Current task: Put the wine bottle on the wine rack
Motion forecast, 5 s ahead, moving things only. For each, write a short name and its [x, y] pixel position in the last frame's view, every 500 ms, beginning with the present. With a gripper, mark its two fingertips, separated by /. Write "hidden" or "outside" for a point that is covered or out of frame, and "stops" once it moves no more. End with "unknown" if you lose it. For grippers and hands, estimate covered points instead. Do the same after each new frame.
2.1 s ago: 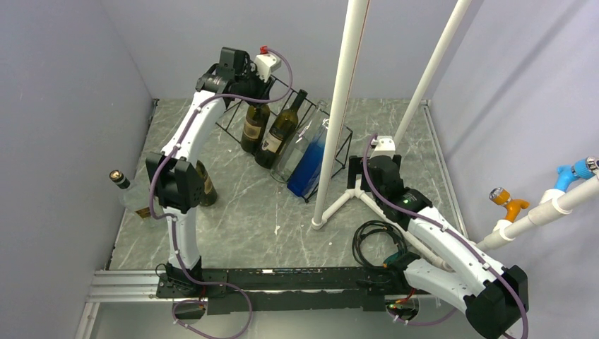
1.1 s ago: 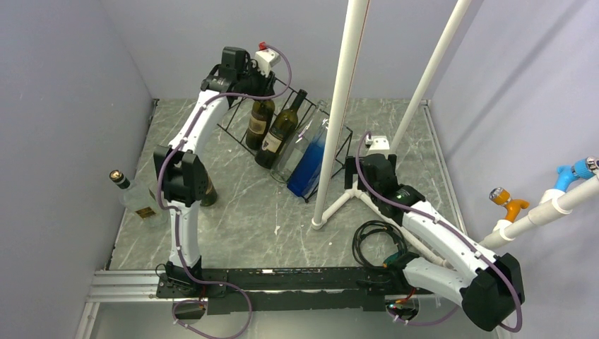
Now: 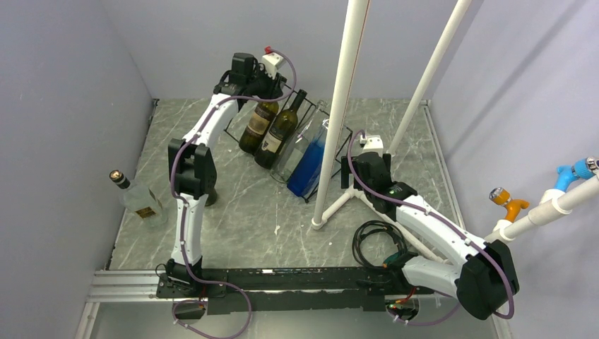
olive green wine bottle with pale label: [197, 179] [197, 179] [197, 179] [197, 179] [197, 179] [197, 179] [197, 179] [194, 178] [193, 177] [194, 163] [202, 142]
robot's left gripper: [277, 90]/[282, 94] [276, 90]/[282, 95] [265, 90]/[279, 99] [248, 82]/[270, 92] [198, 142]/[227, 145] [168, 178]/[197, 169] [171, 174]/[198, 162] [170, 169]/[194, 157] [177, 160]/[185, 157] [182, 146]/[191, 144] [193, 118]/[202, 117]

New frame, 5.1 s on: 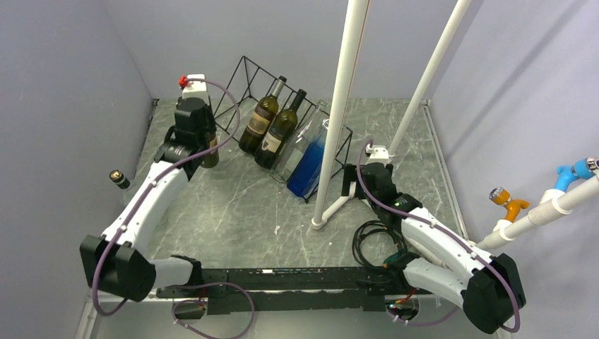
olive green wine bottle with pale label: [205, 137] [220, 114] [232, 111] [239, 111] [247, 108] stops
robot's left gripper: [196, 113]/[205, 112] [213, 85]/[221, 85] [225, 88]/[233, 88] [237, 83]/[245, 85] [250, 83]/[257, 86] [256, 82]/[262, 86] [247, 77]/[260, 87] [233, 70]/[255, 85] [189, 77]/[225, 85] [93, 173]/[133, 155] [116, 197]/[141, 175]

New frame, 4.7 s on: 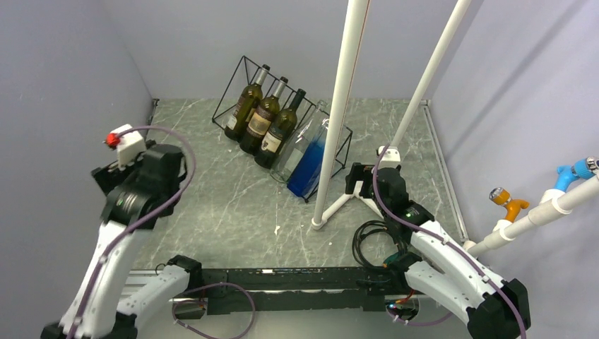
clear square bottle with black and gold cap: hidden hidden hidden hidden hidden [153, 194] [163, 184] [180, 161] [191, 130] [203, 108] [214, 96]
robot's left gripper: [109, 185]/[142, 166] [113, 205]/[135, 178] [112, 203]/[130, 175] [114, 193]/[128, 174] [118, 187]/[124, 179] [126, 184]/[133, 177] [144, 166]/[152, 161] [165, 144]/[173, 141] [177, 107]/[185, 106] [192, 81]/[200, 81] [211, 74]/[219, 76]

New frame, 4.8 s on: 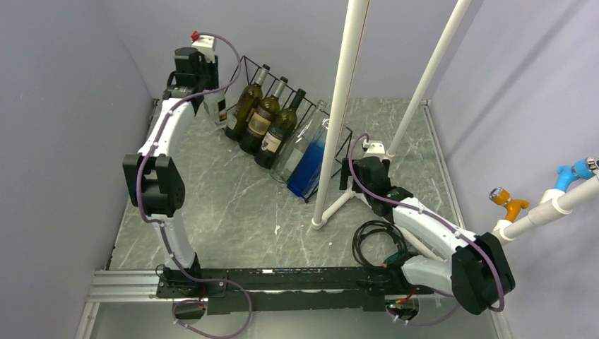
clear square bottle with black and gold cap: [213, 96] [216, 95] [222, 95] [228, 94] [231, 93] stops
robot's left gripper: [209, 74]/[216, 75] [210, 70]/[218, 71] [221, 73]/[228, 75] [227, 73]/[235, 75] [223, 65]/[236, 68] [227, 64]/[240, 67] [223, 64]/[242, 69] [207, 39]/[235, 43] [205, 59]/[233, 60] [168, 74]/[203, 78] [107, 106]/[156, 112]
robot's right gripper: [343, 176]/[370, 177] [345, 178]/[372, 179] [344, 179]/[370, 180] [344, 180]/[369, 181] [343, 178]/[369, 179] [343, 179]/[369, 180] [344, 179]/[369, 180] [349, 173]/[375, 175] [359, 168]/[387, 171] [379, 149]/[410, 152] [407, 140]/[441, 143]

